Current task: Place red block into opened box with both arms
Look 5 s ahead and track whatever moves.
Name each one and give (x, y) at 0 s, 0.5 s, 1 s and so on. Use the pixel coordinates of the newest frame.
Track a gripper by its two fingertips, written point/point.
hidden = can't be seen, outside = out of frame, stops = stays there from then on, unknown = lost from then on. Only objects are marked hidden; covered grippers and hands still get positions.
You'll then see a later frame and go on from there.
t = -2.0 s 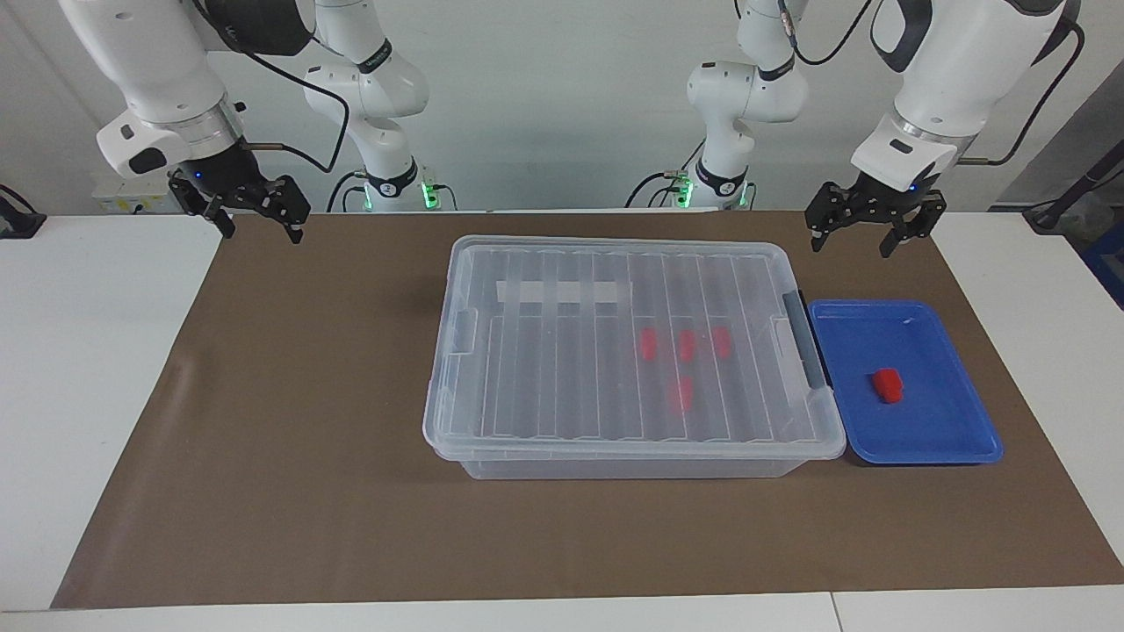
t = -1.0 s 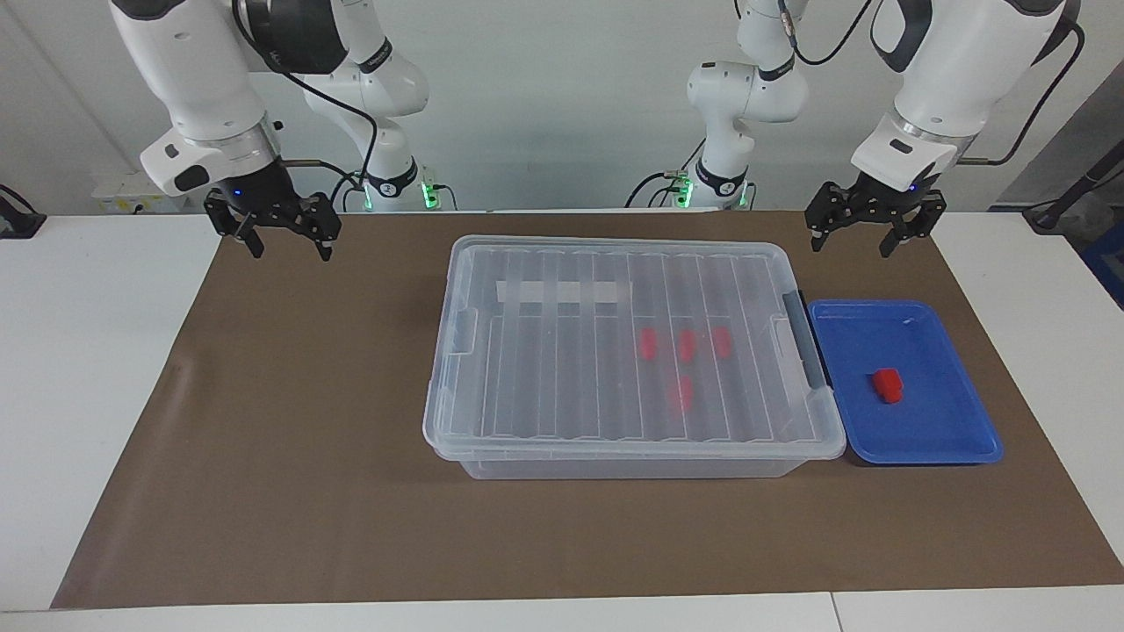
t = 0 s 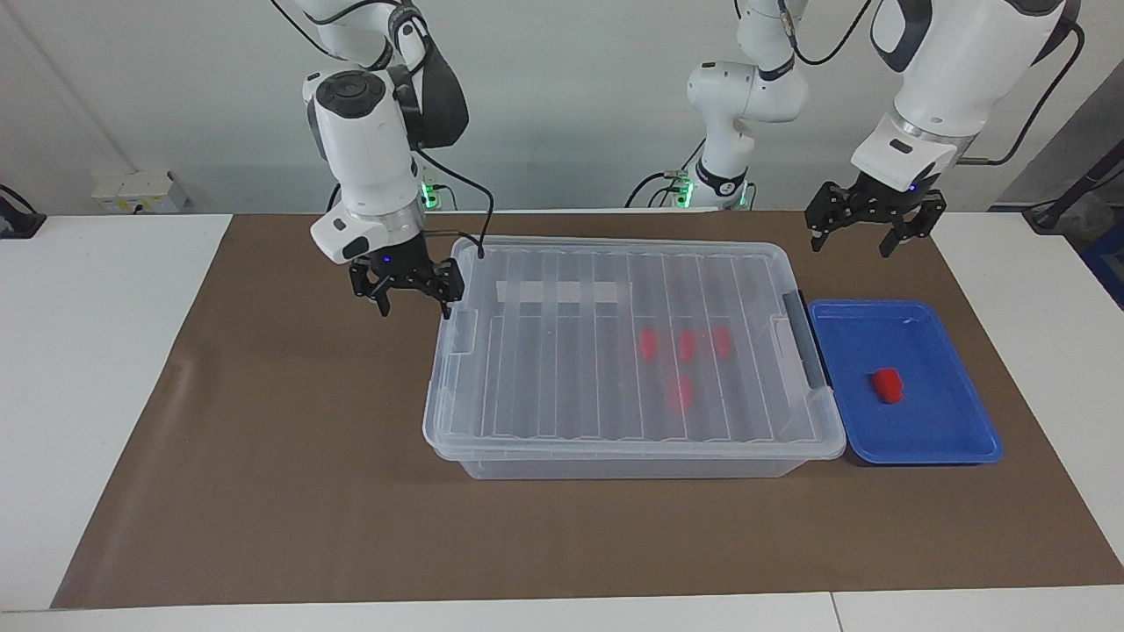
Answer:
clear plastic box lid: (629, 344) (629, 344) (626, 344) (596, 343) (560, 342) (524, 341) (492, 339) (488, 339) (485, 339) (470, 338) (458, 337)
robot's left gripper: (820, 246)/(884, 251) (843, 247)/(906, 249) (855, 242)/(917, 242) (843, 264)/(906, 269) (879, 294)/(941, 304) (894, 333)/(952, 341) (888, 326)/(946, 332) (874, 352)/(926, 357) (874, 378)/(923, 379) (876, 382)/(920, 383) (886, 386)/(905, 387)
robot's right gripper: (388, 312)/(445, 315) (404, 329)/(459, 332) (393, 332)/(448, 334) (363, 338)/(419, 337) (322, 345)/(380, 341) (284, 344)/(342, 337) (257, 344)/(316, 333) (264, 332)/(321, 320) (258, 328)/(315, 315) (237, 329)/(294, 311) (234, 328)/(291, 310)

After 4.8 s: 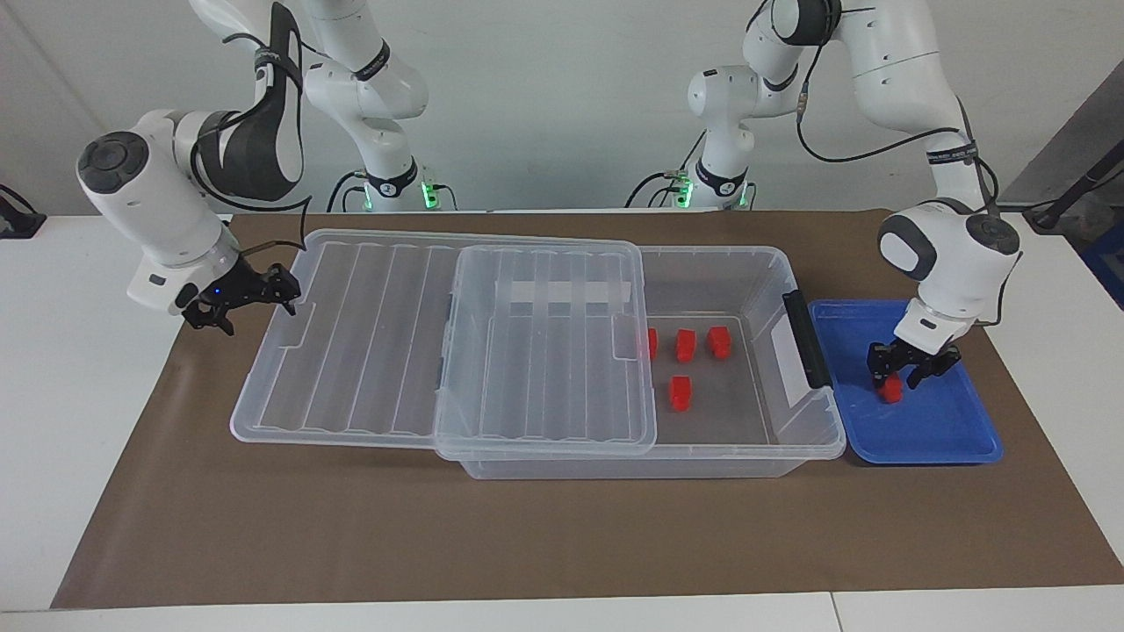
red block: (890, 384) (900, 379) (910, 373) (891, 332) (819, 320) (766, 332) (747, 356) (735, 376) (735, 392) (735, 400) (734, 406)
robot's left gripper: (881, 385)/(913, 385) (885, 387)/(904, 387) (902, 372)/(921, 373) (897, 324)/(916, 323) (803, 318)/(819, 313) (747, 340)/(765, 336) (739, 355)/(757, 352) (727, 375)/(745, 373) (725, 393)/(743, 392) (726, 403)/(743, 401) (724, 408)/(741, 406)
robot's right gripper: (233, 329)/(290, 311) (247, 312)/(305, 296) (282, 259)/(343, 258) (252, 243)/(315, 248) (253, 228)/(316, 234) (256, 229)/(318, 232) (255, 230)/(318, 231) (249, 230)/(312, 233) (242, 236)/(305, 240) stops

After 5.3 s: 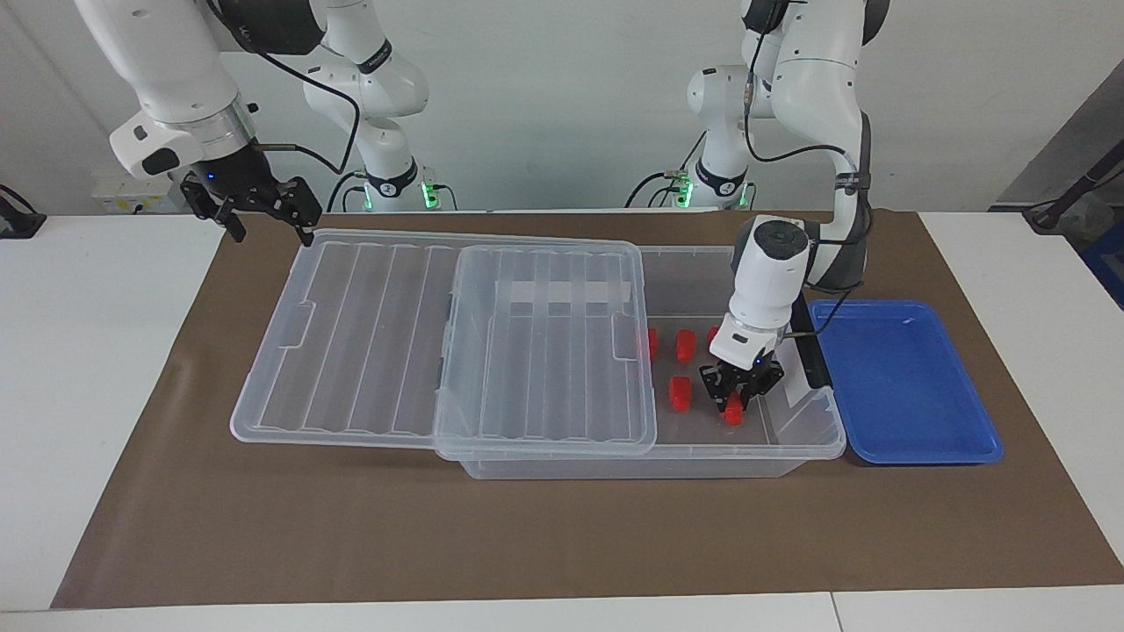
robot's left gripper: (724, 410)/(742, 408) (716, 409)/(759, 405) (715, 408)/(762, 403) (722, 396)/(771, 387) (747, 343)/(798, 329) (812, 298)/(871, 289) (884, 263)/(947, 261) (881, 260)/(946, 261) (911, 251)/(977, 255) stops

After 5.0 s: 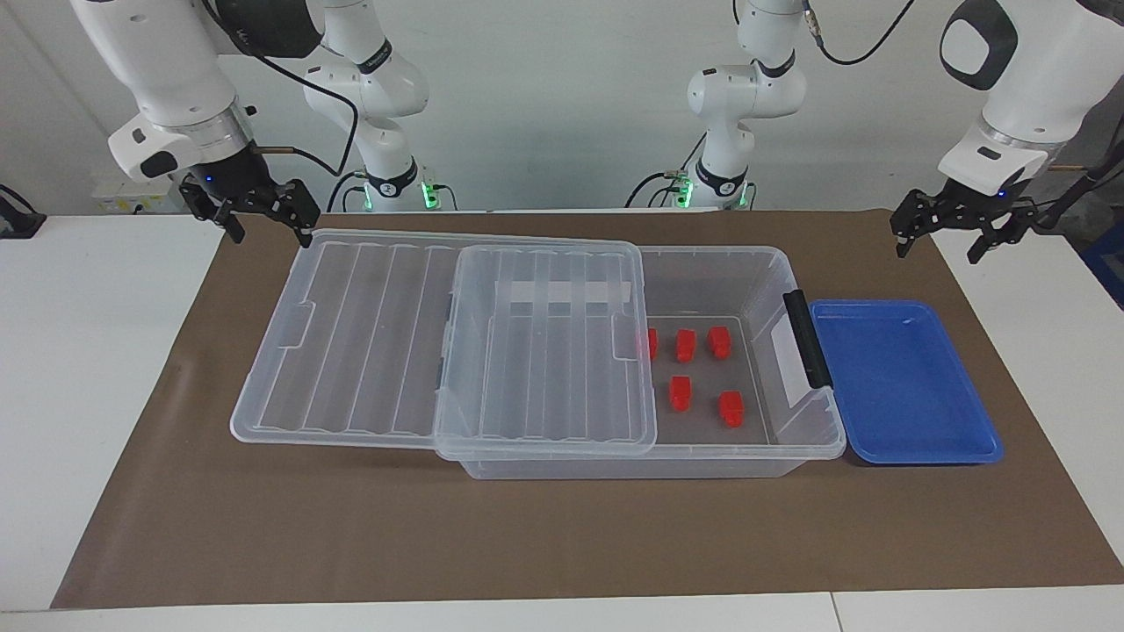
robot's right gripper: (242, 238)/(306, 243) (244, 238)/(307, 242) (244, 238)/(307, 242) (244, 238)/(307, 242) (243, 238)/(306, 242) (244, 238)/(308, 242) (237, 245)/(291, 250) (235, 292)/(239, 293) (232, 343)/(232, 343) (245, 361)/(246, 361) (268, 362)/(269, 362)

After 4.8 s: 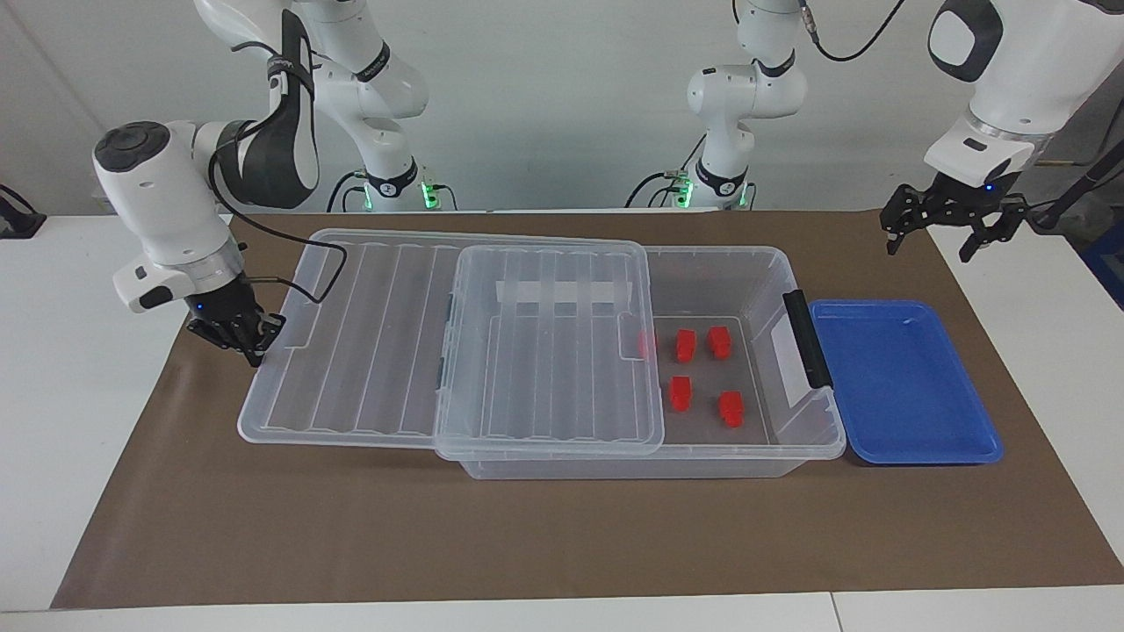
clear plastic box lid: (465, 337) (492, 338) (513, 339) (545, 340) (582, 342) (614, 342) (624, 344) stops
robot's left gripper: (897, 249)/(965, 255) (893, 251)/(962, 257) (890, 251)/(958, 258) (889, 251)/(958, 258) (888, 251)/(957, 258) (883, 251)/(951, 259) (881, 252)/(949, 260) (859, 253)/(925, 261) (851, 244)/(914, 253) stops
robot's right gripper: (259, 362)/(260, 362) (288, 363)/(288, 363) (307, 362)/(307, 362) (350, 360)/(350, 360) (388, 354)/(389, 354) (415, 348)/(415, 348) (428, 345)/(429, 345) (419, 344)/(420, 344) (339, 324)/(356, 322) (266, 289)/(325, 288) (244, 250)/(306, 251)

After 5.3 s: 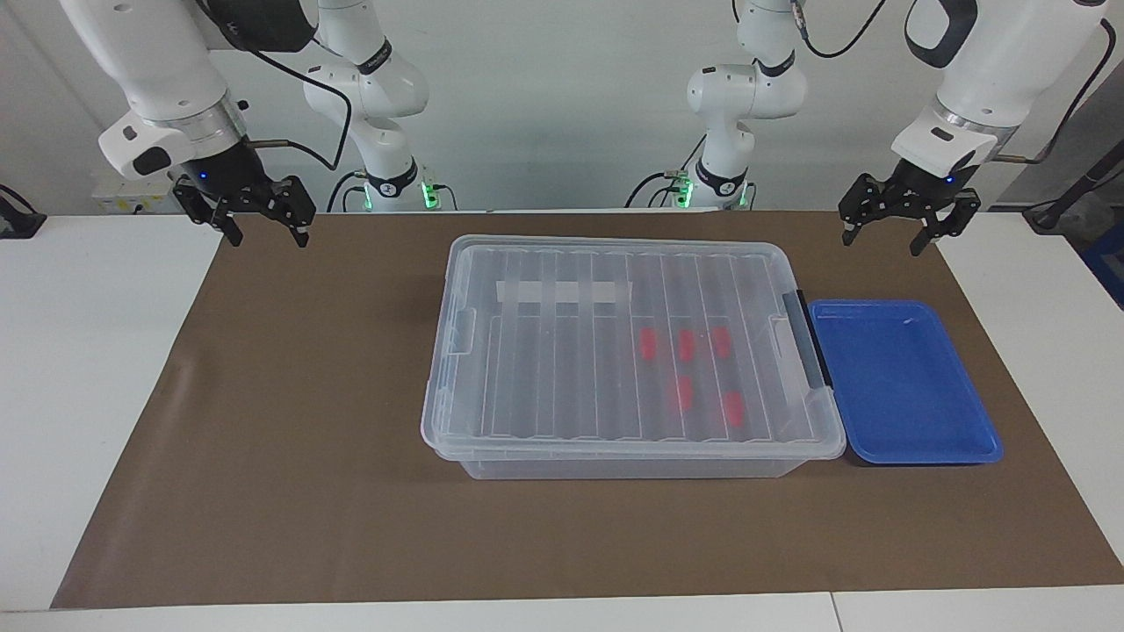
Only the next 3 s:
robot's left gripper: (852, 240)/(915, 249) (852, 240)/(915, 249) (852, 240)/(915, 249) (852, 240)/(915, 249) (852, 240)/(915, 249) (859, 235)/(919, 238) (838, 219)/(898, 221)

